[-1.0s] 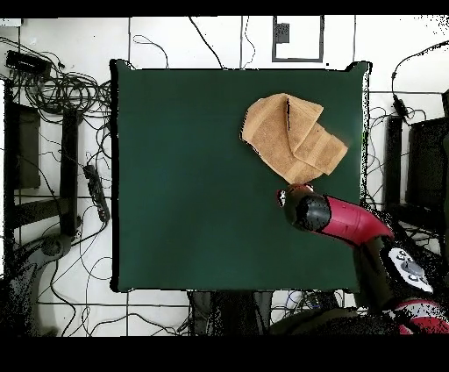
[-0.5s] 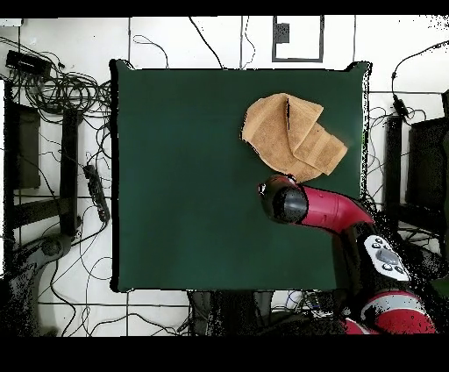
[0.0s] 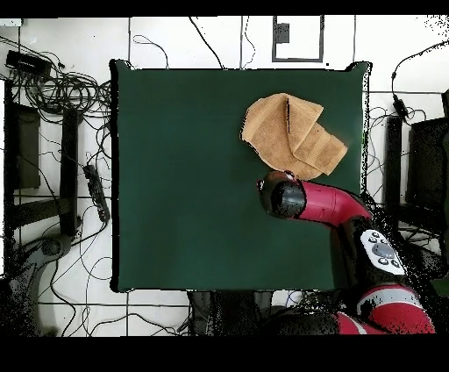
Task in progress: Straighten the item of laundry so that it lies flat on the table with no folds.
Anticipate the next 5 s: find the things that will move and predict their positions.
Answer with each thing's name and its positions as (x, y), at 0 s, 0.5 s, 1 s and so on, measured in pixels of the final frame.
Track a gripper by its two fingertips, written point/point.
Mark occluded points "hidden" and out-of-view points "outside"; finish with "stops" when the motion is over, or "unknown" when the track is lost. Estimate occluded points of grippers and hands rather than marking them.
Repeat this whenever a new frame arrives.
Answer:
gripper: (270, 182)/(282, 178) (273, 177)/(285, 173) (269, 176)/(282, 171) (273, 171)/(286, 166) (287, 157)/(301, 152) (299, 154)/(313, 150) (296, 164)/(310, 161) (291, 171)/(304, 168) (290, 171)/(302, 168) (292, 169)/(300, 168) (296, 168)/(296, 168)

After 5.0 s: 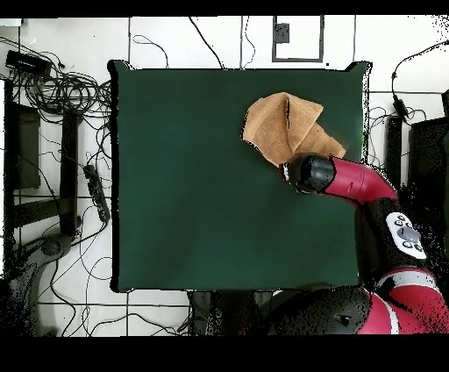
tan towel: (291, 137) (290, 138) (286, 142) (273, 159) (265, 172) (259, 181) (252, 191) (248, 203) (251, 214) (254, 215) (255, 215)
gripper: (296, 168)/(296, 168) (291, 170)/(291, 170) (273, 183)/(273, 183) (261, 194)/(261, 194) (255, 206)/(255, 206) (243, 216)/(243, 216) (236, 224)/(236, 224) (235, 238)/(235, 238) (236, 244)/(236, 244) (246, 230)/(246, 230) (249, 218)/(249, 218)

